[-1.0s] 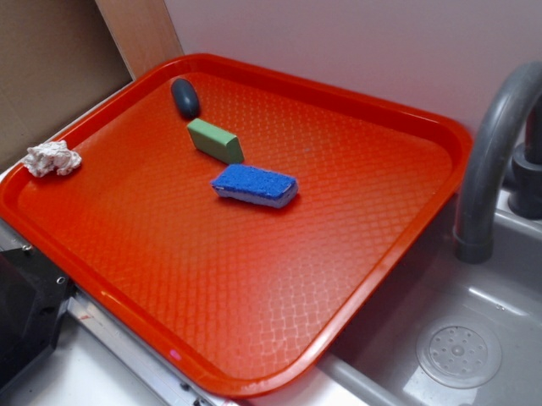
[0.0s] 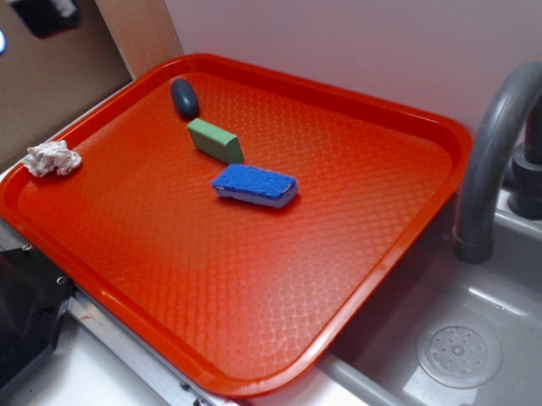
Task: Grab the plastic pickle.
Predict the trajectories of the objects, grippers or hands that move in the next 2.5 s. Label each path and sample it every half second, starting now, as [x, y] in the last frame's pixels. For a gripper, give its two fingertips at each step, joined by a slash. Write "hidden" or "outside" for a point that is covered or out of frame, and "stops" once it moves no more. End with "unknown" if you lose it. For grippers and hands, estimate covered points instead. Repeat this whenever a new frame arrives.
robot's right gripper: [1, 45]/[62, 25] [84, 68]/[139, 41] [145, 86]/[195, 63] [165, 87]/[213, 68] [176, 97]/[219, 84] [175, 88]/[210, 79]

